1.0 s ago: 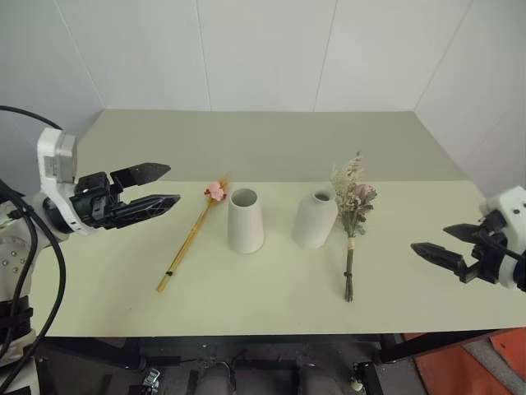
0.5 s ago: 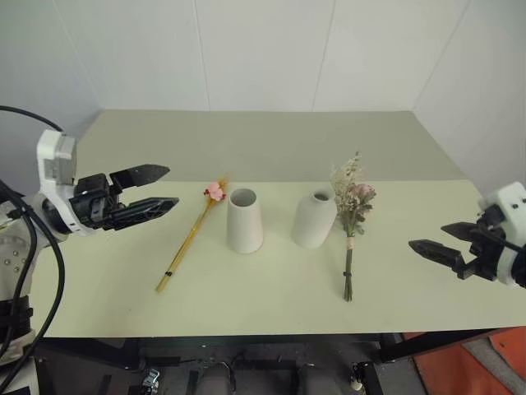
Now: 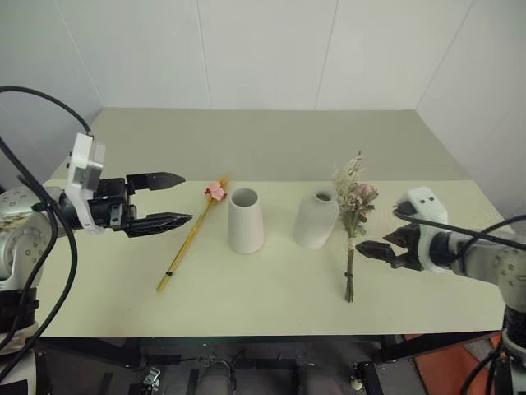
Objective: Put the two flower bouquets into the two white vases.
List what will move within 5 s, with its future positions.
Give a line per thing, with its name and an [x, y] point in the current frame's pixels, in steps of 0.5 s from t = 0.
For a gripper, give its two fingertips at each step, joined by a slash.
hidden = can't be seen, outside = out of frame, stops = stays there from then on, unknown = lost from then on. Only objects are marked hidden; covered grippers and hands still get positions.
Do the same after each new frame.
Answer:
pink rose bouquet: [352, 217] [352, 217] [355, 207] [396, 98] [397, 53] [376, 65] [352, 84] [338, 109] [332, 139] [338, 135] [343, 132]
wheat bouquet with pink flower: [195, 229] [195, 229] [195, 229] [189, 230] [185, 230] [183, 230] [182, 230] [182, 230] [182, 230] [186, 229] [190, 228]
left gripper: [186, 179]/[193, 216] [182, 182]/[191, 216] [179, 184]/[189, 220] [185, 179]/[194, 214] [186, 176]/[195, 211] [183, 176]/[192, 211] [183, 176]/[192, 212] [177, 179]/[190, 213] [168, 187]/[187, 212] [179, 209]/[192, 225] [191, 231]/[196, 237]
right gripper: [355, 246]/[382, 238] [338, 240]/[360, 234] [352, 228]/[359, 225] [374, 125]/[383, 125] [364, 88]/[374, 88] [344, 105]/[354, 106] [322, 131]/[333, 132] [312, 166]/[330, 161] [312, 218]/[341, 197] [320, 243]/[343, 211] [329, 268]/[345, 225]

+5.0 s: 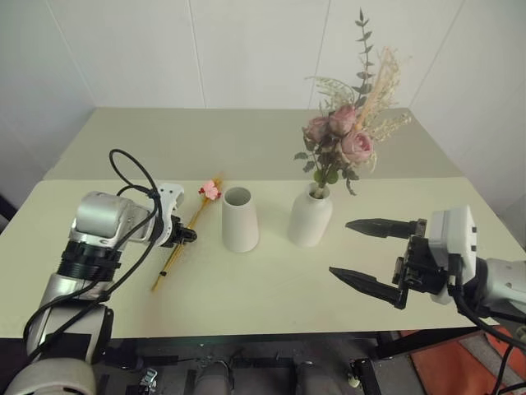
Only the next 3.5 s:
pink rose bouquet: [343, 132] [346, 130] [353, 133] stops
wheat bouquet with pink flower: [190, 228] [201, 185] [145, 51] [212, 67] [246, 119] [261, 145] [259, 142] [256, 142]
left gripper: [191, 231]/[196, 237] [198, 194]/[200, 197] [153, 59]/[157, 60] [219, 89]/[223, 91] [239, 120]/[244, 128] [203, 165]/[211, 180] [189, 181]/[194, 210] [164, 200]/[170, 231]
right gripper: [329, 268]/[345, 225] [328, 263]/[347, 223] [321, 260]/[343, 222] [318, 261]/[343, 224] [318, 260]/[343, 221] [323, 263]/[350, 225] [342, 264]/[372, 230] [341, 259]/[363, 223]

